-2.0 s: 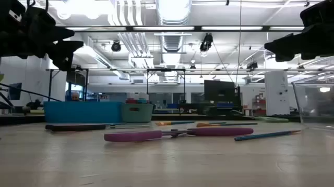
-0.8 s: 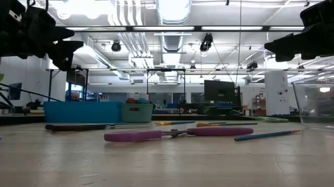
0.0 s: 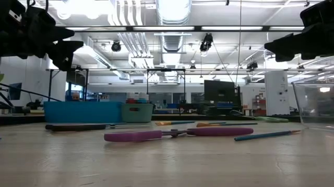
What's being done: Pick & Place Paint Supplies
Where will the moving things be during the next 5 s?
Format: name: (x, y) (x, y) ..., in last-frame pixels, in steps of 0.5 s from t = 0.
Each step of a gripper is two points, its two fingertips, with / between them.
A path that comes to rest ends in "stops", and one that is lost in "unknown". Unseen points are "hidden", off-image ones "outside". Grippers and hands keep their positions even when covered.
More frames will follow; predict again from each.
clear plastic container: (315, 101) (315, 101) (315, 101) (315, 101) (315, 101) (315, 101) (315, 99) (316, 98) (316, 97) (316, 94) (315, 92)
robot's left gripper: (82, 44)/(73, 35) (82, 44)/(73, 35) (85, 43)/(78, 33) (89, 49)/(85, 37) (89, 57)/(85, 47) (78, 4)/outside (98, 16)/(97, 11) (131, 42)/(132, 43) (125, 30)/(126, 31) (120, 31)/(120, 32) (121, 28)/(120, 27)
robot's right gripper: (273, 43)/(265, 46) (273, 43)/(265, 46) (272, 33)/(264, 38) (274, 9)/(266, 16) outside/(269, 2) outside outside outside/(226, 0) outside outside outside

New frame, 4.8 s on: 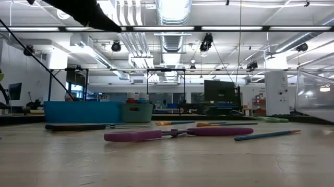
clear plastic container: (316, 90) (313, 94) (310, 97) (308, 100) stops
robot's left gripper: (121, 30)/(120, 30) (120, 27)/(119, 26) (120, 26)/(119, 25) (121, 24)/(120, 22) (121, 20)/(120, 18) (118, 12)/(115, 9) (114, 5)/(110, 0) (113, 3)/outside stops
robot's right gripper: outside outside outside outside (203, 1)/(200, 9) (211, 55)/(206, 58) (228, 86)/(221, 88) (228, 116)/(220, 114) (226, 131)/(219, 128) (225, 139)/(219, 136) (220, 137)/(220, 136)

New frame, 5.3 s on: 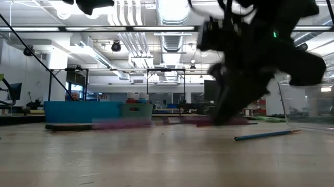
purple scissors: (171, 123) (178, 44) (259, 30) (291, 36) (301, 57) (303, 65) (305, 65) (310, 69) (312, 74) (312, 75) (314, 117)
robot's left gripper: (113, 4)/outside (112, 5)/outside outside outside outside outside stops
robot's right gripper: (212, 122)/(211, 121) (215, 45)/(215, 45) (287, 22)/(287, 23) outside outside outside outside outside outside outside outside

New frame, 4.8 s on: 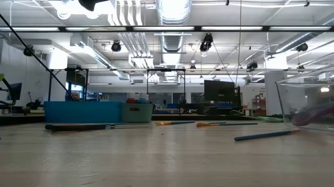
robot's right gripper: outside outside (269, 41)/(275, 40) (226, 61)/(231, 59) (233, 92)/(237, 88) (243, 106)/(246, 101) (251, 110)/(253, 105) (254, 114)/(256, 109) (250, 116)/(252, 112) (249, 118)/(251, 114) (246, 120)/(248, 116)

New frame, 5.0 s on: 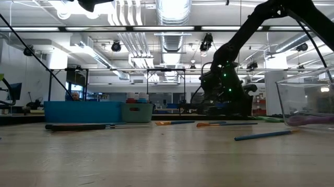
green scissors: (265, 119) (265, 119) (265, 119) (265, 119) (264, 119) (258, 106) (259, 77) (289, 46) (315, 48) (320, 74) (320, 103)
robot's left gripper: outside outside outside outside outside outside outside outside outside (111, 5)/outside (110, 9)/(104, 3)
robot's right gripper: (246, 120)/(248, 116) (245, 119)/(248, 116) (245, 119)/(248, 117) (250, 122)/(253, 119) (251, 123)/(252, 122) (243, 109)/(244, 109) (235, 75)/(236, 76) (264, 44)/(265, 45) (328, 51)/(329, 52) outside (326, 49)/(332, 56)

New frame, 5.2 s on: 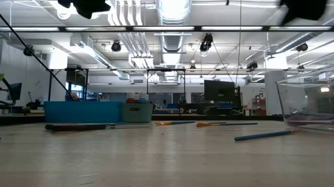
black and red scissors: (95, 127) (95, 127) (95, 127) (95, 127) (95, 127) (96, 127) (96, 125) (101, 128) (111, 129) (134, 132) (133, 133)
robot's left gripper: (110, 9)/(104, 3) (108, 13)/(102, 7) (101, 26)/(94, 21) stops
robot's right gripper: (279, 9)/(280, 26) (192, 38)/(189, 44) (142, 91)/(142, 91) (134, 113)/(135, 112) (126, 114)/(127, 113) (125, 127)/(127, 126) (128, 131)/(128, 130) (132, 128)/(132, 128) (154, 136)/(154, 136) (179, 120)/(179, 120) (140, 68)/(139, 69)

